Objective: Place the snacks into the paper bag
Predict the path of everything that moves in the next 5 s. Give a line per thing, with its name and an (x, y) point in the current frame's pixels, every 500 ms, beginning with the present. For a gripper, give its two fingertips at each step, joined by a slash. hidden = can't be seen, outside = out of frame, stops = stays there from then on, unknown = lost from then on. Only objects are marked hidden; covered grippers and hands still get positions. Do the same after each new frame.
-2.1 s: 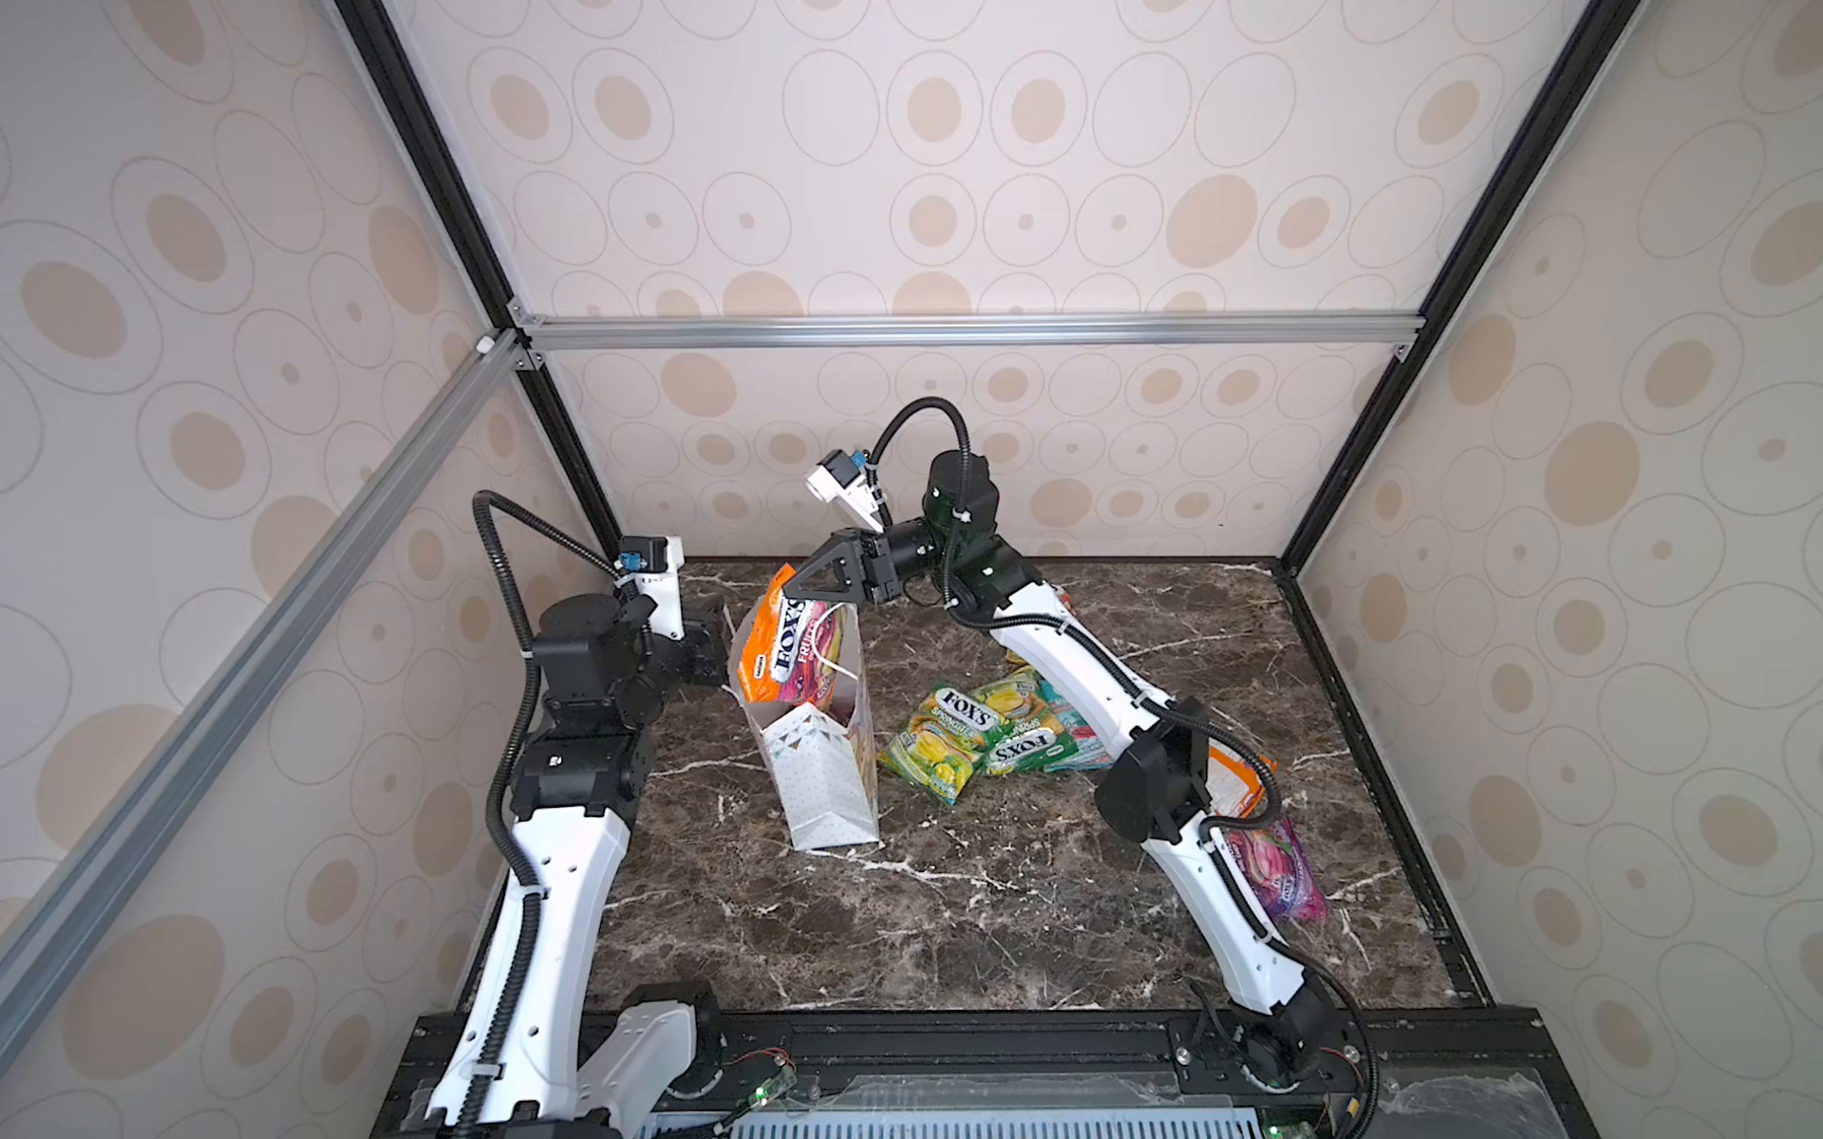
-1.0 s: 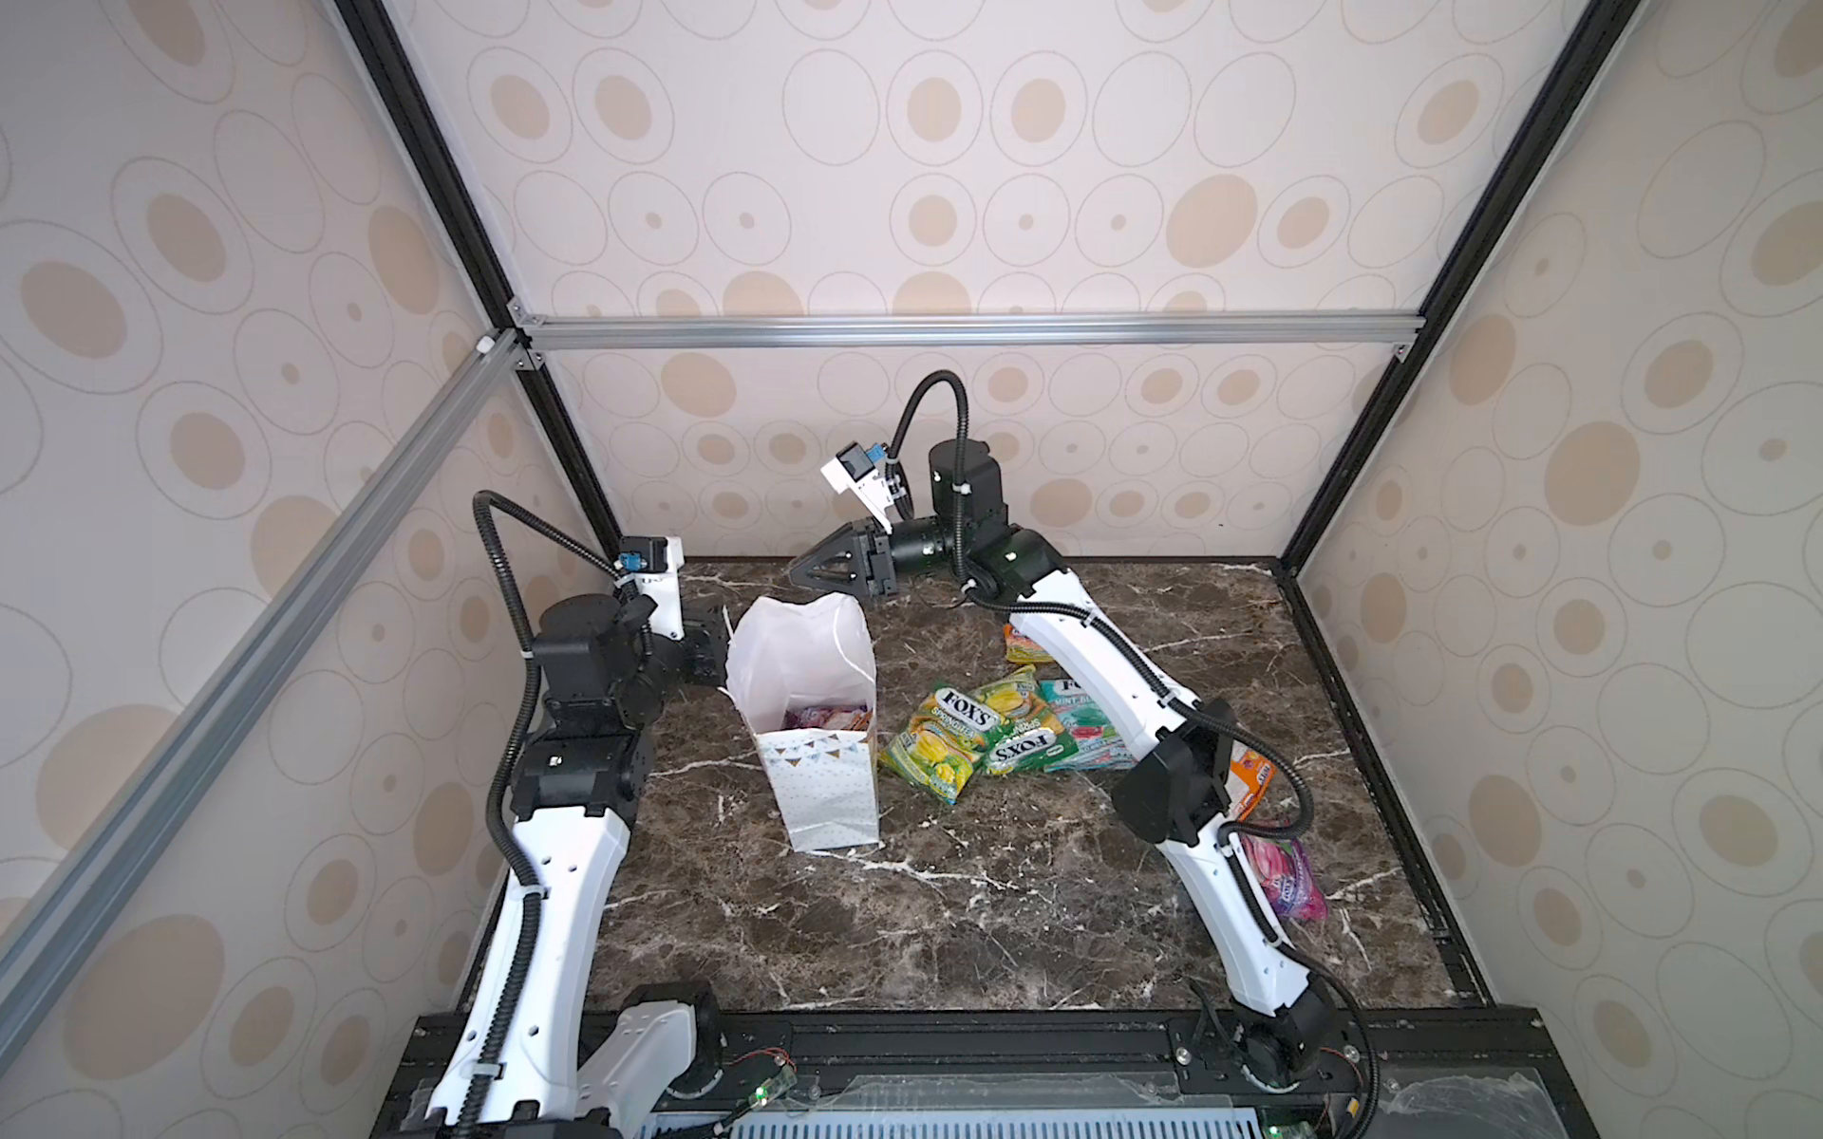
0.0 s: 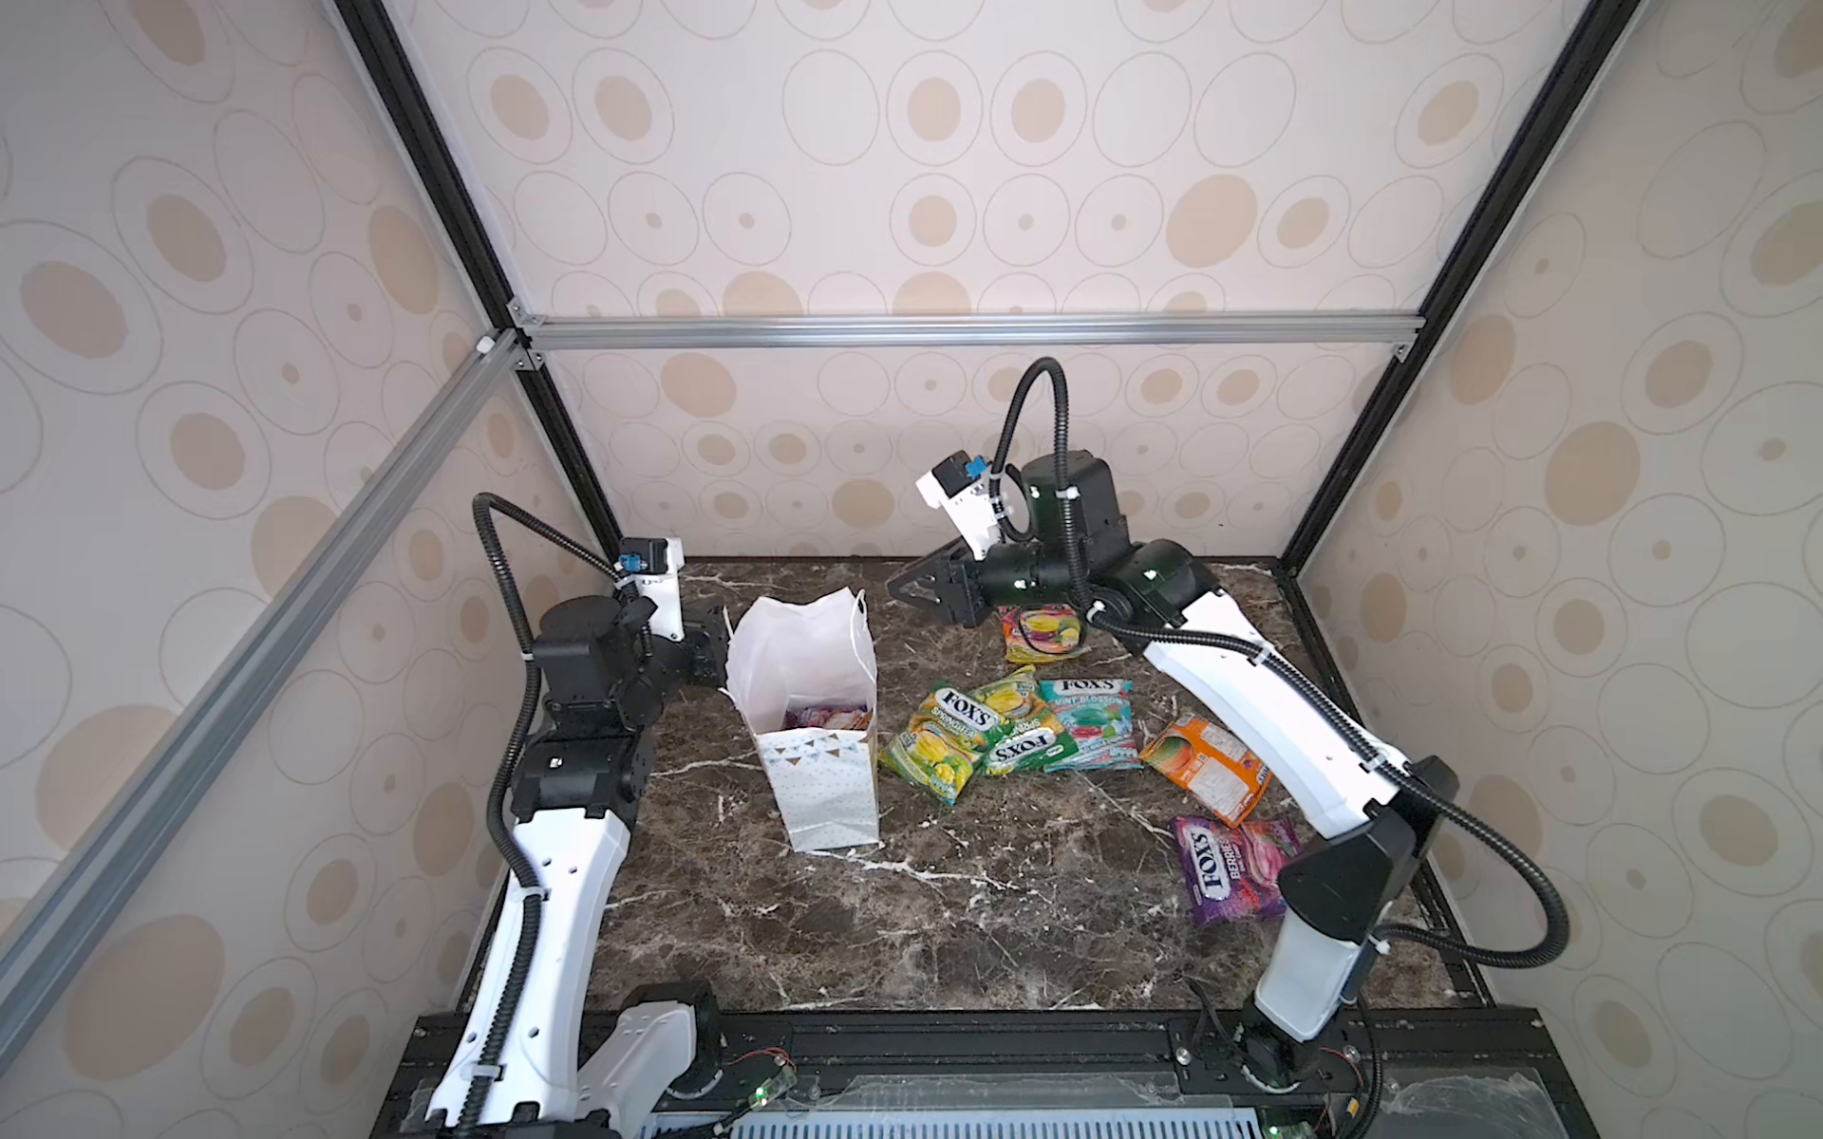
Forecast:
robot's right gripper: (891, 587)/(906, 576) (1011, 657)/(1035, 644) (1094, 731)/(1129, 724) (1150, 775)/(1198, 786) (1158, 798)/(1215, 816) (1170, 827)/(1228, 851) (1150, 827)/(1200, 857) (1080, 811)/(1128, 831) (1138, 785)/(1189, 789) (1160, 825)/(1212, 818) (1164, 835)/(1210, 825)

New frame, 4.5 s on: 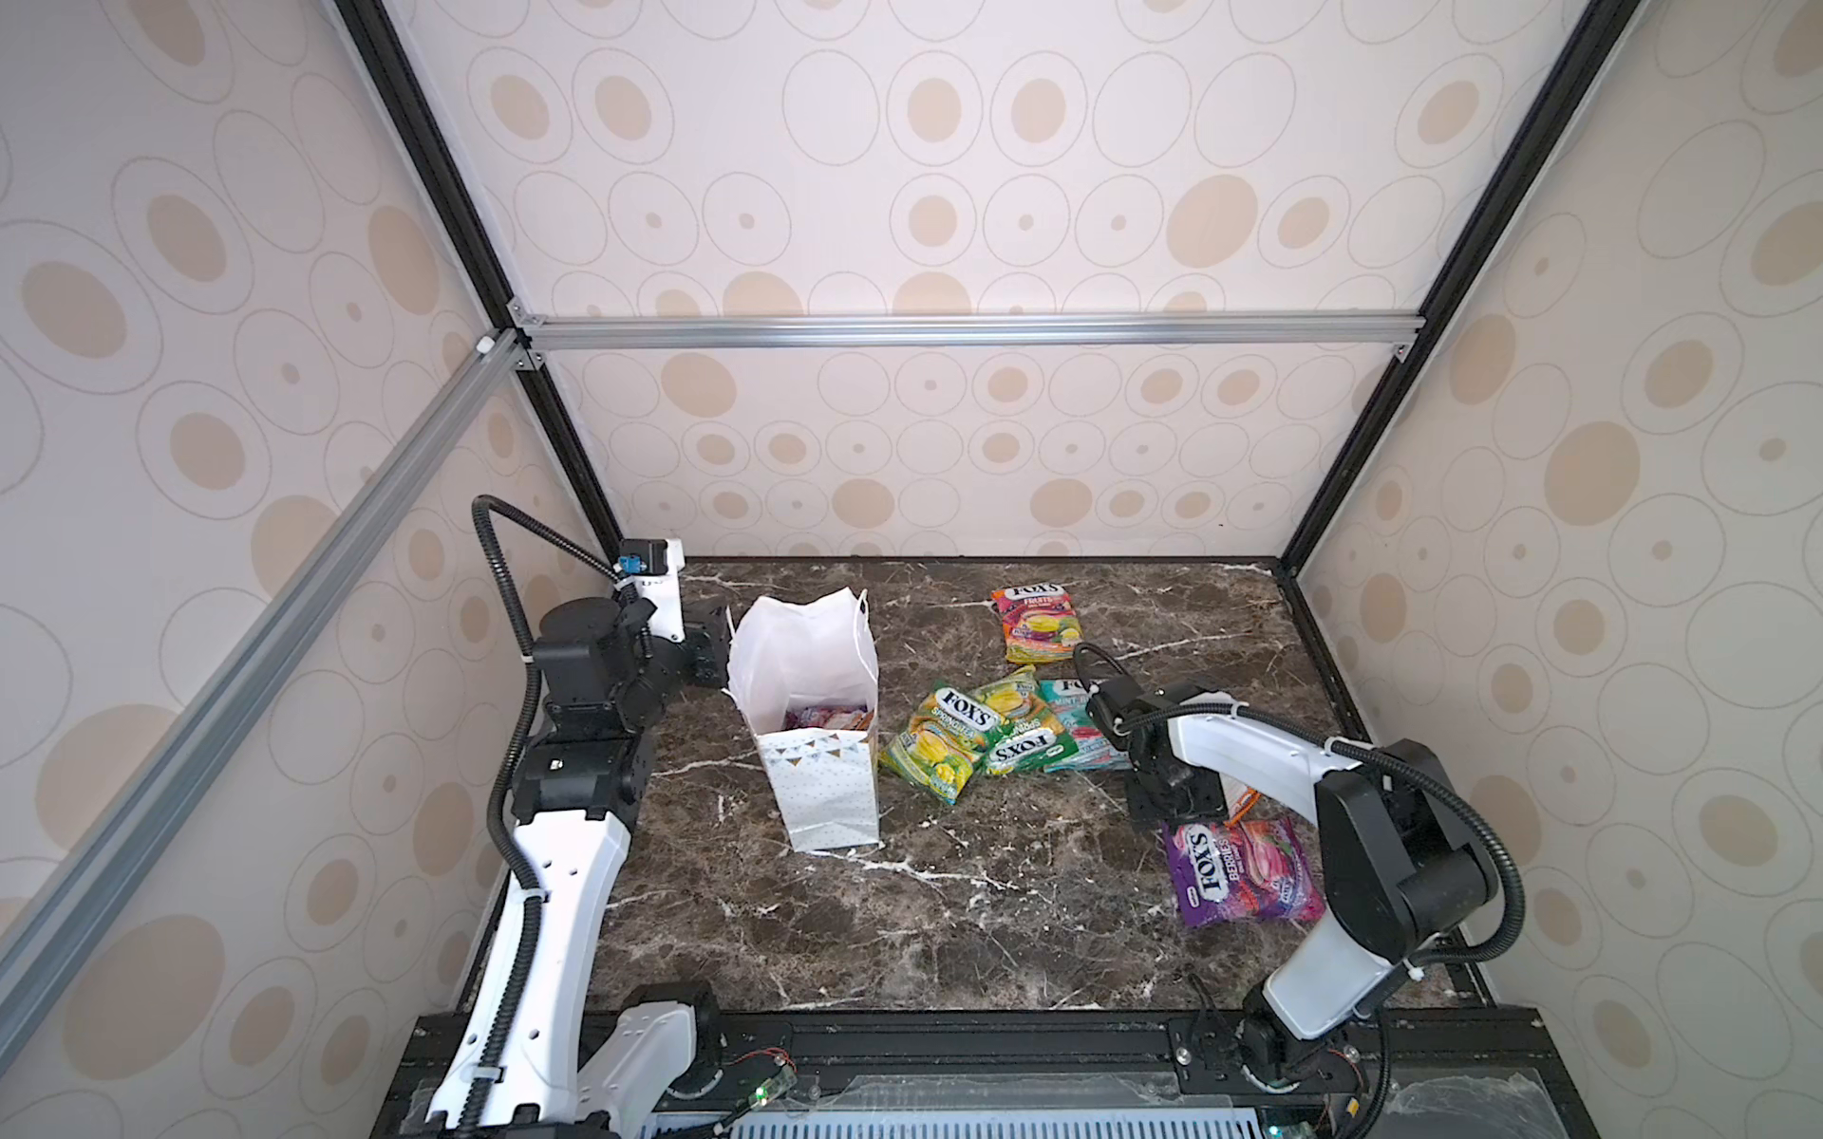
purple Fox's candy packet: (1242, 871) (1242, 871) (1242, 871) (1245, 871) (1211, 866) (1185, 863) (1167, 851) (1144, 840) (1112, 817) (1085, 756) (1038, 690)
robot's right gripper: (1160, 825)/(1212, 818) (1164, 835)/(1210, 825) (1172, 834)/(1197, 829) (1179, 832)/(1181, 831) (1150, 813)/(1152, 812) (1131, 804)/(1133, 804) (1127, 783)/(1129, 783) (1119, 778)/(1120, 778) (1114, 763)/(1116, 763) (1087, 699)/(1088, 698) (1042, 628)/(1044, 628)

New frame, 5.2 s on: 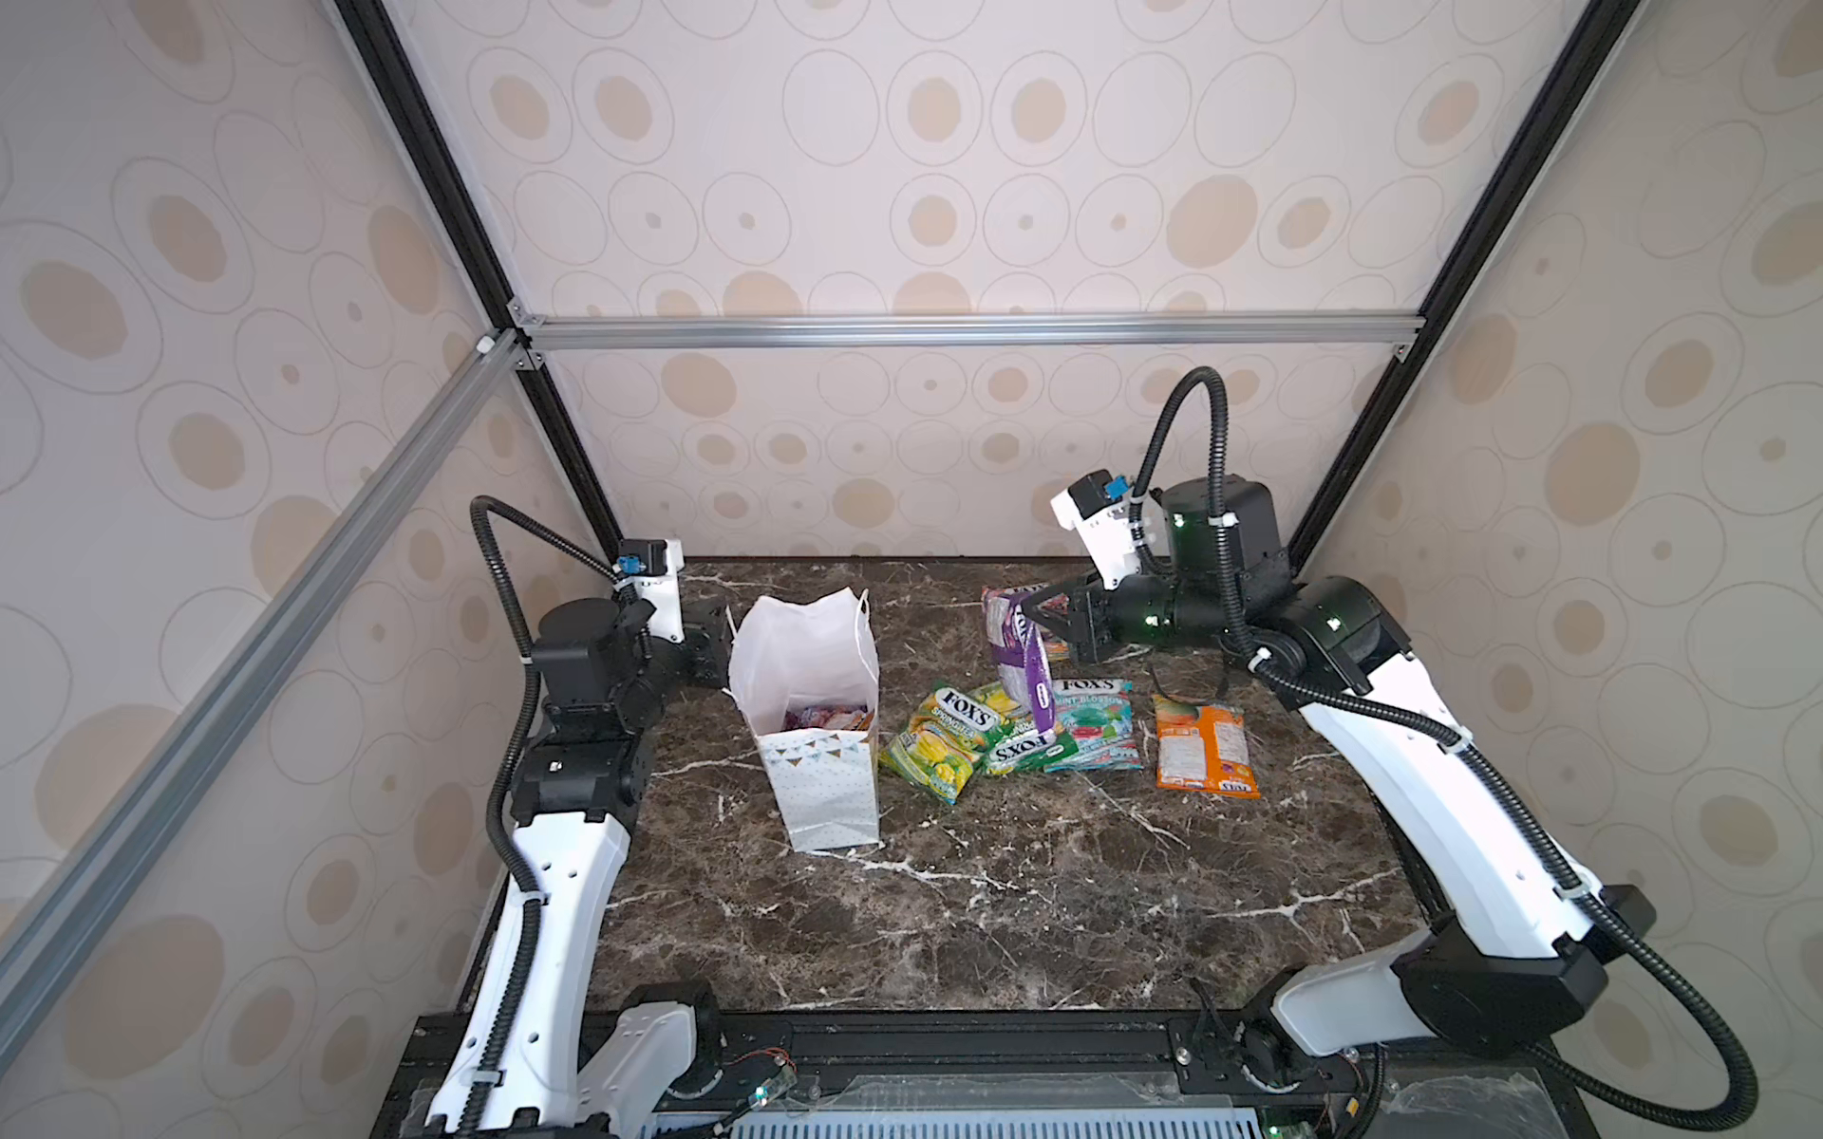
purple Fox's candy packet: (1020, 663) (978, 620) (931, 573) (897, 538) (843, 530) (809, 561) (822, 604) (835, 646) (845, 657) (851, 663) (857, 669)
robot's right gripper: (1024, 606)/(1025, 605) (981, 556)/(982, 555) (950, 514)/(952, 513) (887, 466)/(888, 465) (837, 446)/(838, 445) (801, 490)/(802, 488) (795, 537)/(796, 536) (812, 577)/(813, 576) (826, 596)/(828, 595) (838, 609)/(839, 608) (841, 606)/(849, 600)

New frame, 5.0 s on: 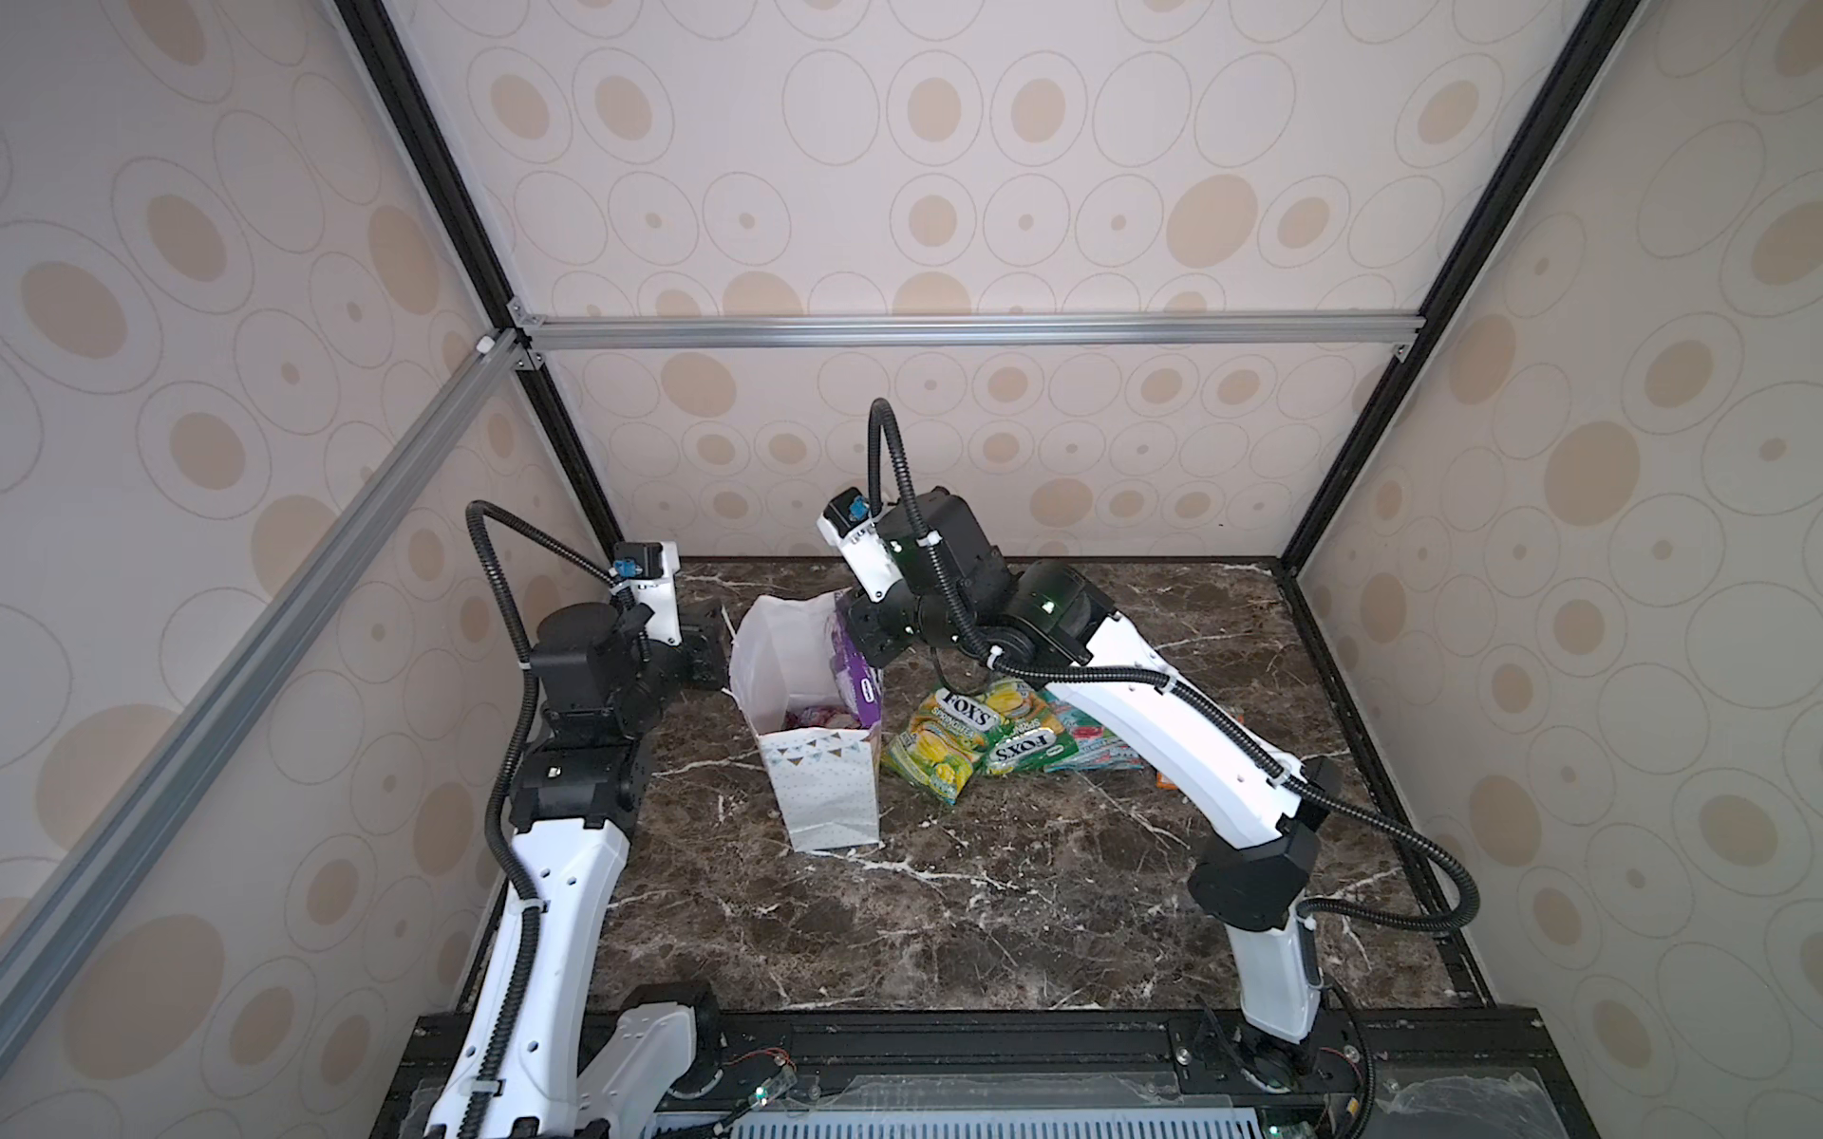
purple Fox's candy packet: (857, 669) (823, 700) stops
robot's right gripper: (841, 606)/(849, 600) (840, 603)/(854, 593) (895, 611)/(913, 597) (1017, 631)/(1039, 620) (1074, 709)/(1097, 703) (1054, 755)/(1076, 751) (1027, 775)/(1051, 771) (1002, 783)/(1026, 780) (962, 796)/(987, 796) (949, 795)/(975, 797) (936, 792)/(961, 796)

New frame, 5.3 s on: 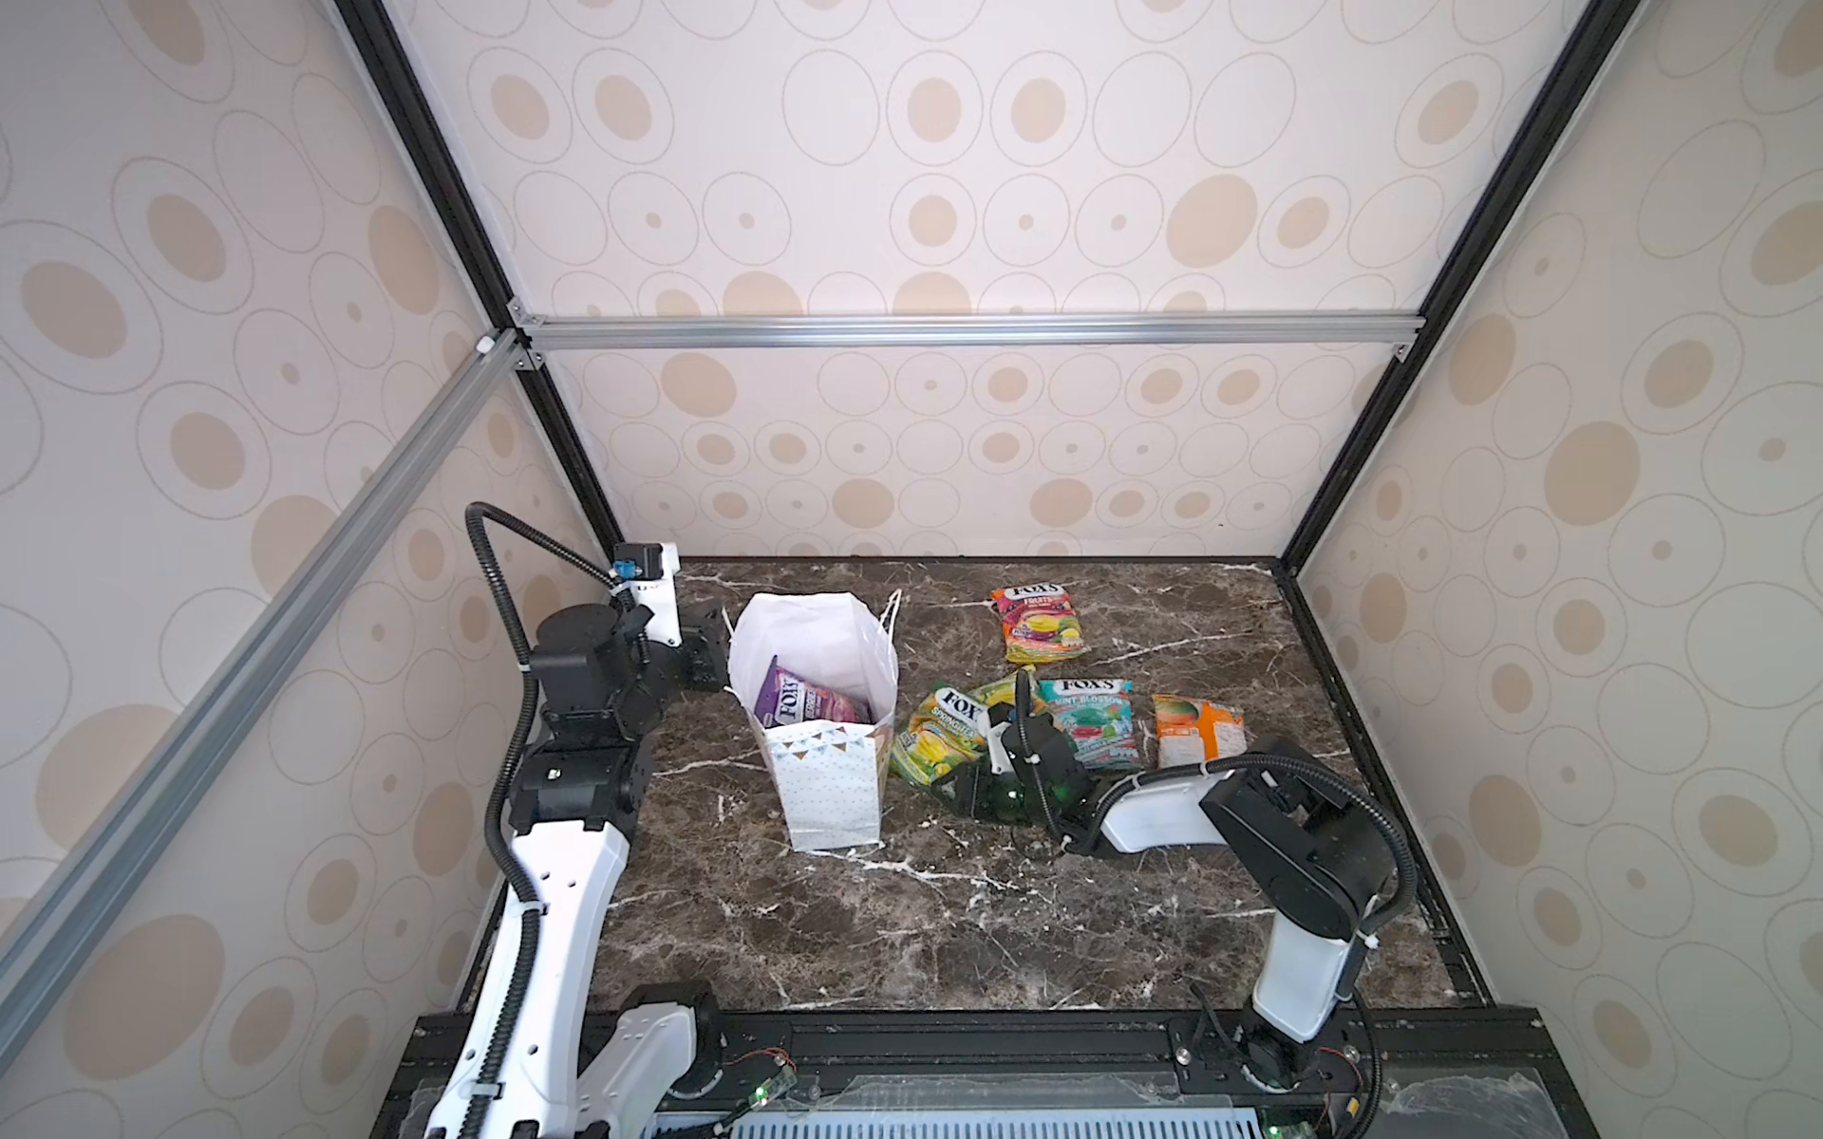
green and yellow Fox's candy packet: (943, 738) (943, 738) (943, 738) (953, 738) (973, 737) (980, 733) (981, 725) (983, 699) (989, 663) (994, 623) (1000, 570)
robot's right gripper: (933, 788)/(957, 793) (940, 790)/(950, 792) (943, 789)/(947, 790) (954, 786)/(958, 786) (973, 784)/(978, 783) (977, 780)/(981, 780) (980, 781)/(985, 781) (980, 745)/(985, 744) (995, 725)/(1000, 724) (1005, 676)/(1010, 674) (1008, 630)/(1014, 627)

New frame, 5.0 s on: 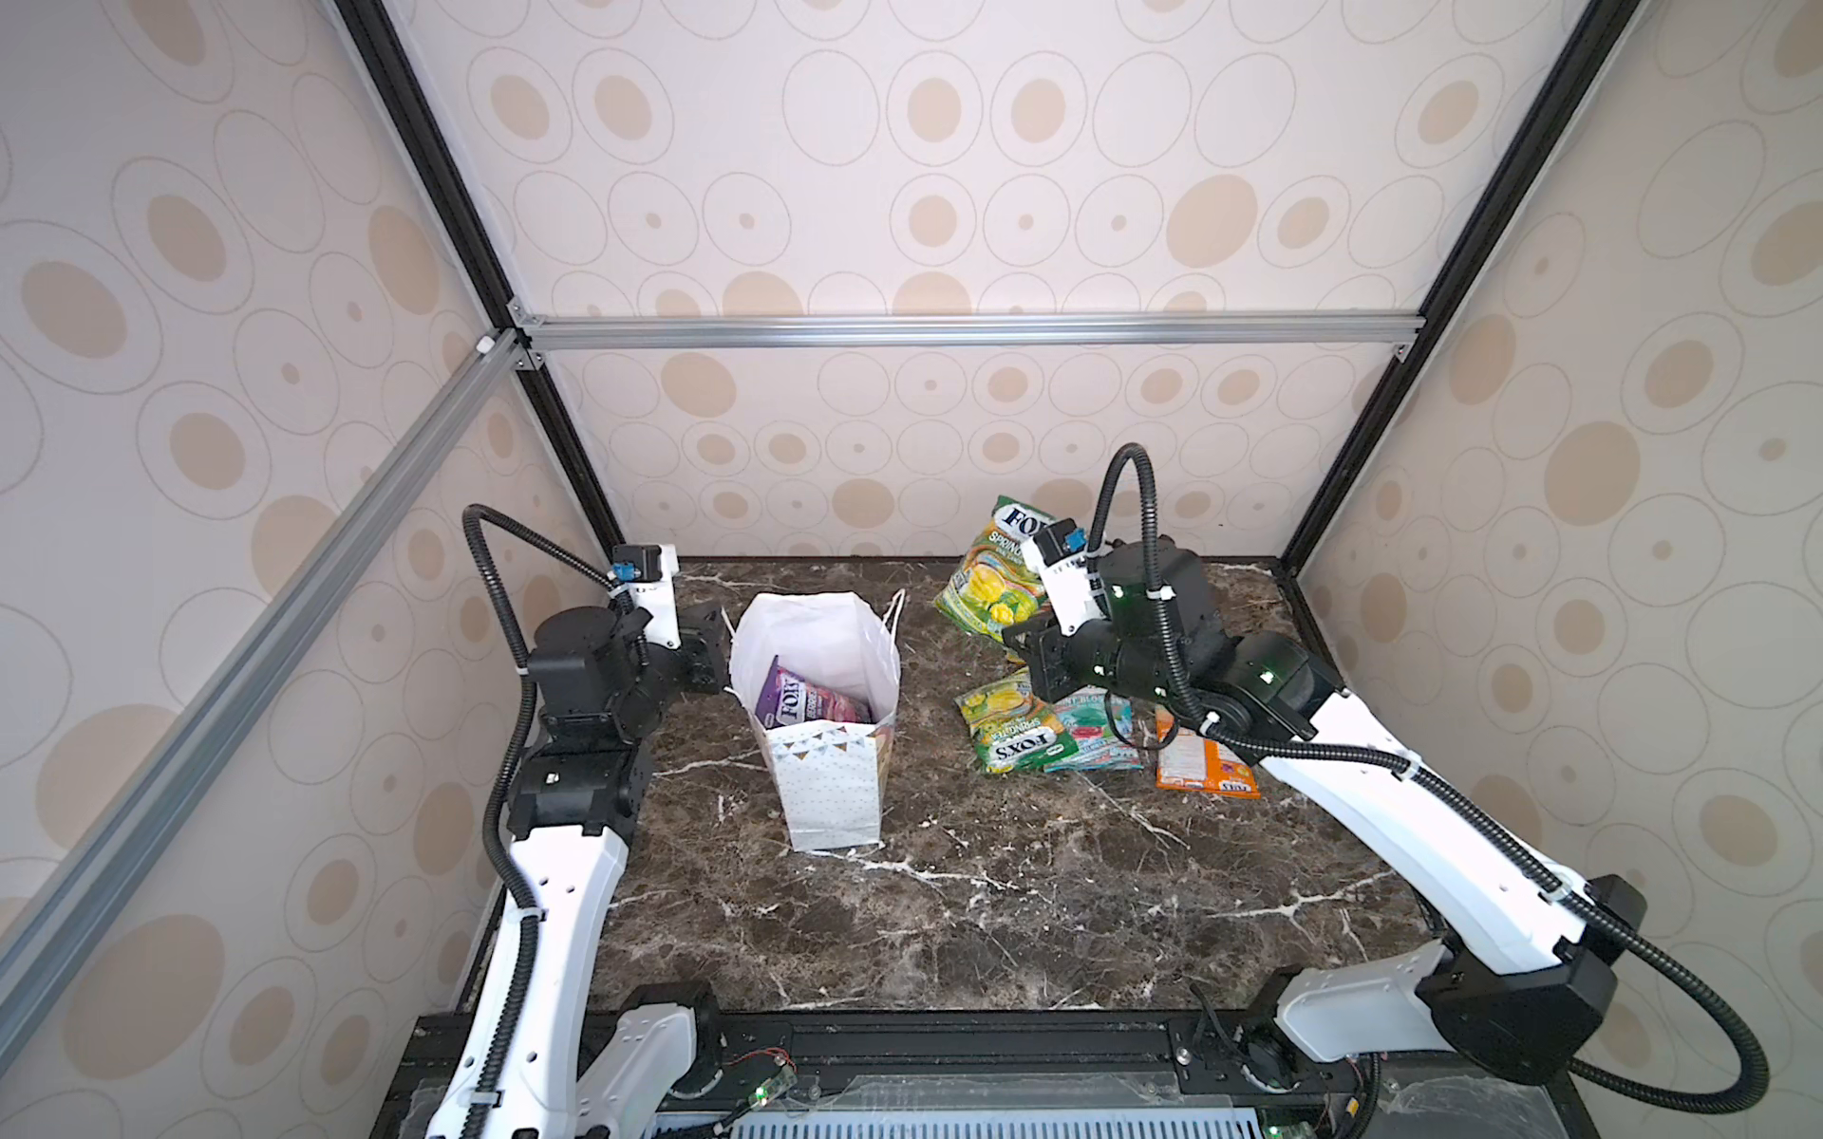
green and yellow Fox's candy packet: (1000, 572) (1000, 543) (963, 517) (888, 547) (863, 577) (842, 607) (827, 638) (822, 654) (817, 669) (815, 678) hidden
robot's right gripper: (1008, 633)/(1013, 630) (1010, 609)/(1016, 607) (977, 588)/(982, 584) (906, 621)/(911, 616) (872, 662)/(877, 656) (863, 673)/(867, 668) (857, 692)/(861, 686) (858, 705)/(862, 699) (849, 717)/(853, 712) (842, 724)/(846, 719) (831, 712)/(843, 697)

